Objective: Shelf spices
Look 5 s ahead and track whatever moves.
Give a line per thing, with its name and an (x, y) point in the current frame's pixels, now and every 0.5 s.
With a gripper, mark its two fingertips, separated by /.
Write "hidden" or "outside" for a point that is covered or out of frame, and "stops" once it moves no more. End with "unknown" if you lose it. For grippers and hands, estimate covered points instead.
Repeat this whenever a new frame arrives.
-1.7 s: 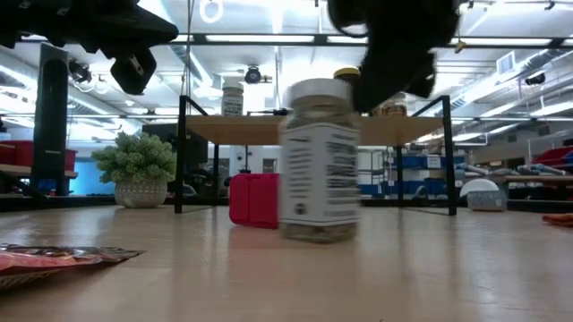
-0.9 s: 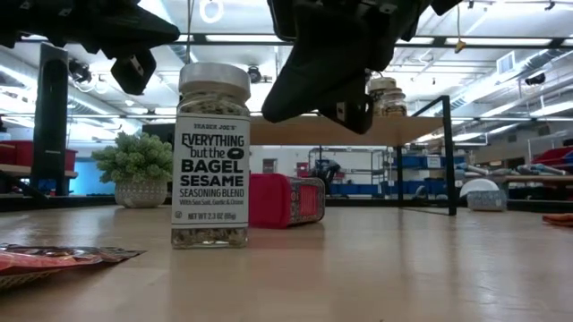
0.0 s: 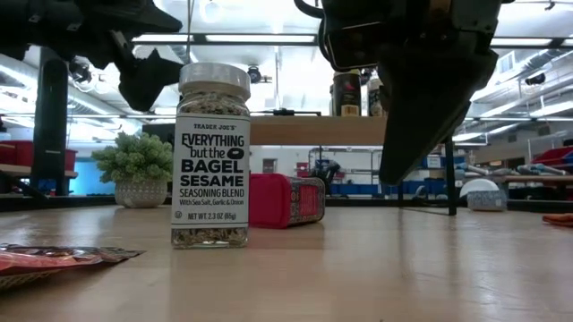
bagel seasoning jar with white lid: (211, 156) (211, 156) (211, 156) (214, 154) (216, 155) (215, 154) (209, 135) (244, 43) (261, 20) (239, 67) (228, 83)
robot's left gripper: (196, 73)/(179, 28) (208, 50)/outside (222, 34)/outside (225, 102)/(215, 68) (229, 129)/(221, 102) (220, 168)/(211, 154) (217, 149)/(203, 136) (248, 53)/(236, 37) (264, 29)/(259, 16) (242, 71)/(240, 63) (229, 87)/(228, 80)
robot's right gripper: (388, 182)/(388, 182) (391, 184)/(391, 184) (440, 204)/(440, 204) (426, 139)/(426, 139) (421, 123)/(421, 123) (422, 123)/(422, 123) (422, 123)/(422, 123) (425, 122)/(425, 122) (422, 104)/(422, 104) (421, 107)/(421, 107) (432, 104)/(432, 104)

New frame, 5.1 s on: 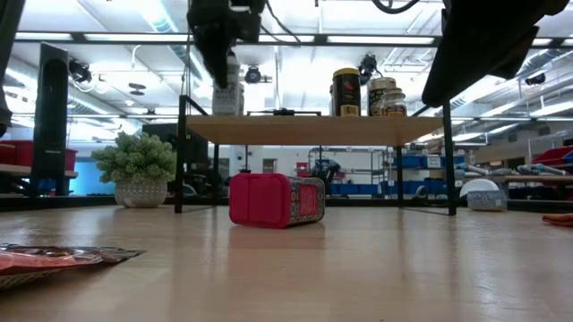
bagel seasoning jar with white lid: (227, 85) (230, 89) (226, 90) (227, 90) (230, 90) (231, 93) stops
robot's left gripper: (226, 95)/(224, 89) (230, 101)/(228, 94) (226, 99)/(224, 92) (233, 86)/(231, 78) (233, 70)/(232, 61) (229, 63)/(227, 54) (202, 5)/(202, 4) (175, 9)/(175, 9) (178, 84)/(178, 84) (175, 82)/(175, 82) (173, 82)/(173, 82)
robot's right gripper: (432, 104)/(432, 104) (430, 103)/(430, 103) (430, 103)/(430, 103) (430, 103)/(430, 103) (429, 103)/(429, 103) (428, 102)/(428, 102) (413, 95)/(413, 95) (317, 65)/(317, 65) (248, 50)/(248, 50) (236, 75)/(236, 75) (250, 91)/(250, 91)

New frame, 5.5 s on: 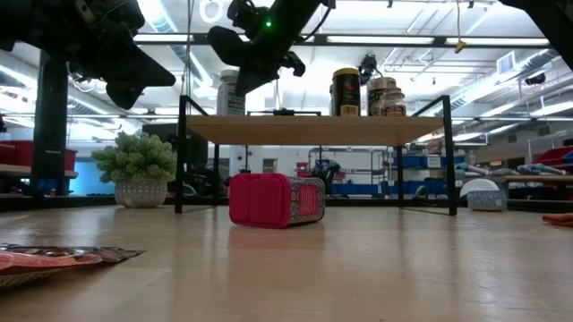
smoked paprika tin with red lid: (277, 200) (277, 200) (277, 200) (277, 200) (277, 200) (277, 200) (277, 200) (277, 200) (266, 201) (250, 202) (250, 202)
robot's left gripper: (173, 81)/(173, 81) (172, 80)/(172, 80) (172, 80)/(172, 80) (171, 79)/(171, 79) (171, 85)/(171, 85) (173, 86)/(173, 86) (178, 72)/(175, 67) (185, 74)/(179, 60) (215, 126)/(212, 115) (199, 132)/(195, 117) (178, 161)/(174, 148)
robot's right gripper: (238, 94)/(238, 94) (254, 97)/(254, 97) (245, 102)/(245, 102) (238, 96)/(238, 96) (293, 48)/(293, 48) (396, 80)/(396, 80) (402, 120)/(402, 120) (315, 162)/(315, 162) (313, 196)/(313, 196) (306, 173)/(306, 173) (290, 164)/(290, 164)

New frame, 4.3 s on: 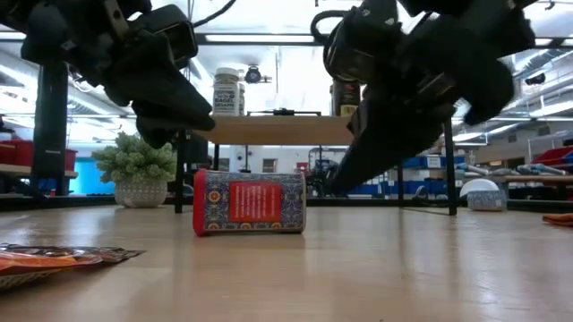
smoked paprika tin with red lid: (250, 202) (250, 202) (250, 202) (250, 202) (250, 202) (242, 202) (239, 203) (239, 203) (241, 203) (248, 203) (270, 202)
robot's left gripper: (211, 126)/(208, 112) (179, 151)/(175, 137) (180, 173)/(177, 163) (181, 173)/(177, 163) (185, 174)/(182, 164) (196, 206)/(195, 198) (220, 191)/(221, 184) (192, 194)/(191, 183) (152, 199)/(146, 184) (179, 197)/(175, 181) (233, 190)/(234, 178)
robot's right gripper: (330, 192)/(330, 192) (293, 165)/(293, 165) (279, 152)/(279, 152) (278, 151)/(278, 151) (281, 156)/(281, 156) (296, 176)/(296, 176) (314, 172)/(314, 172) (297, 173)/(297, 173) (297, 174)/(297, 174) (295, 172)/(295, 172) (310, 167)/(310, 167)

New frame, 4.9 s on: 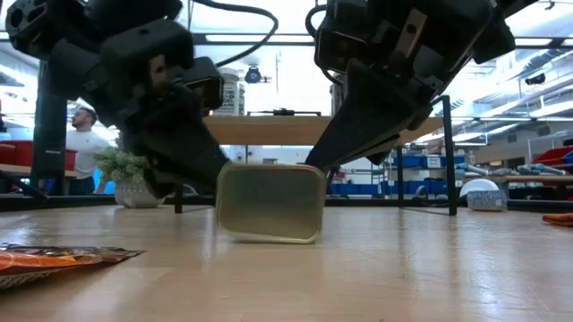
smoked paprika tin with red lid: (270, 202) (269, 203) (267, 204) (267, 204) (268, 204) (274, 205) (278, 205) (278, 205) (280, 202) (284, 199) (282, 193)
robot's left gripper: (228, 192)/(230, 180) (230, 174)/(230, 160) (223, 189)/(224, 177) (215, 215)/(218, 209) (236, 214)/(237, 207) (244, 203)/(245, 196) (225, 217)/(226, 213) (182, 228)/(179, 223) (210, 205)/(208, 200) (218, 204)/(216, 200) (226, 187)/(224, 185)
robot's right gripper: (308, 167)/(308, 167) (315, 140)/(315, 140) (357, 177)/(358, 178) (342, 226)/(342, 226) (317, 216)/(317, 216) (302, 200)/(302, 200) (316, 211)/(316, 211) (312, 208)/(312, 208) (299, 196)/(299, 196) (298, 195)/(298, 195) (296, 155)/(296, 155)

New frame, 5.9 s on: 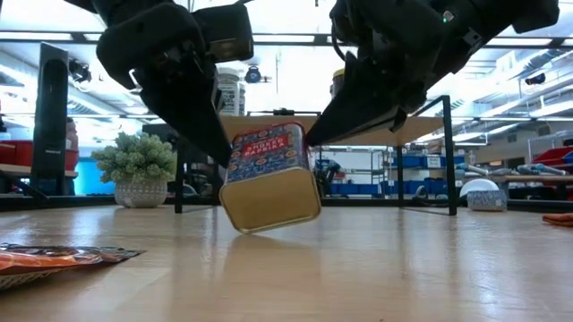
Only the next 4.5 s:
smoked paprika tin with red lid: (269, 178) (263, 168) (259, 165) (261, 172) (266, 179) stops
robot's left gripper: (238, 162)/(238, 161) (246, 134)/(247, 133) (225, 138)/(224, 135) (219, 137)/(217, 134) (231, 133)/(230, 130) (219, 144)/(217, 144) (176, 135)/(173, 133) (177, 100)/(173, 96) (187, 93)/(171, 76) (178, 103)/(155, 85)
robot's right gripper: (305, 141)/(305, 141) (305, 129)/(305, 129) (302, 127)/(302, 127) (307, 130)/(307, 130) (304, 125)/(304, 125) (307, 128)/(307, 128) (354, 108)/(354, 108) (362, 72)/(362, 72) (362, 72)/(362, 72) (345, 65)/(347, 71)

